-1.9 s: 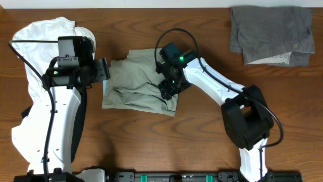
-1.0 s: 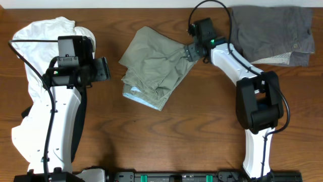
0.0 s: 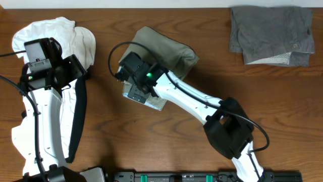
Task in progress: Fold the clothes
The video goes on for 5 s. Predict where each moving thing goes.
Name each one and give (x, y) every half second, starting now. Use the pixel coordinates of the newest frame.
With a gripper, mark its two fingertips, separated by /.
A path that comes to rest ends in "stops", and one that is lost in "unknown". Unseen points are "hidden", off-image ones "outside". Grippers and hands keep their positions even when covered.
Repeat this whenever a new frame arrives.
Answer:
khaki shorts: (156, 67) (156, 67) (158, 61) (160, 51) (165, 50) (173, 57) (179, 56) stops
robot's left gripper: (65, 73)/(80, 65) (66, 74)/(81, 66) (66, 75)/(81, 67) (66, 75)/(81, 67) (66, 75)/(81, 67) (66, 75)/(81, 67) (66, 75)/(81, 67) (70, 78)/(84, 70) (69, 76)/(84, 68) stops
robot's right gripper: (137, 94)/(146, 73) (142, 100)/(147, 80) (150, 88)/(150, 88) (149, 67)/(149, 67) (158, 62)/(158, 62) (180, 75)/(180, 75) (189, 72)/(194, 70) (181, 78)/(194, 64) (183, 79)/(206, 82) (181, 74)/(196, 90) (182, 72)/(196, 89)

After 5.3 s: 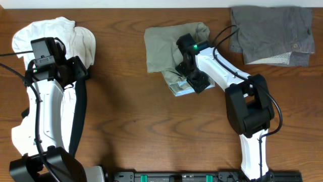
khaki shorts: (180, 57) (180, 57) (178, 58) (179, 59) (179, 59) (178, 58) (175, 56) (172, 54) (186, 45) (188, 44) (215, 34)
robot's right gripper: (184, 75)/(198, 91) (185, 78)/(191, 86) (194, 83)/(194, 83) (199, 74)/(217, 78) (200, 70)/(218, 78) (198, 69)/(212, 76) (199, 64)/(200, 65) (195, 62)/(196, 62) (203, 42)/(203, 42) (205, 40)/(205, 40) (228, 24)/(228, 24)

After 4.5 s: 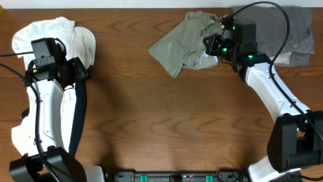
khaki shorts: (188, 44) (217, 33) (225, 23) (233, 14) (248, 8) (263, 6) (264, 9) (267, 18) (271, 33) (271, 37) (270, 37)
robot's right gripper: (205, 39)/(205, 39) (229, 23)/(230, 23) outside outside outside outside outside (282, 18)/(282, 18) (277, 55)/(281, 60) (281, 48)/(299, 59) (295, 24)/(295, 24)

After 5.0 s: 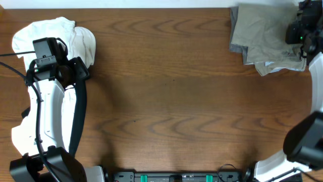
robot's right gripper: (295, 24)/(295, 24) (290, 48)/(290, 48) (305, 24)/(305, 24) (288, 7)/(317, 4) (267, 24)/(290, 25) (272, 12)/(296, 12) outside outside (200, 19)/outside (205, 22)/(228, 9) (229, 59)/(261, 48)

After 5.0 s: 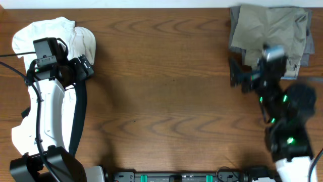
robot's left gripper: (67, 79)/(89, 67) (67, 79)/(89, 67) (67, 79)/(89, 67) (67, 79)/(89, 67) (67, 79)/(89, 67) (61, 74)/(86, 63) (79, 89)/(105, 84) (87, 102)/(112, 100) stops
robot's right gripper: (229, 59)/(261, 48) (226, 98)/(254, 90) (231, 104)/(259, 98) stops

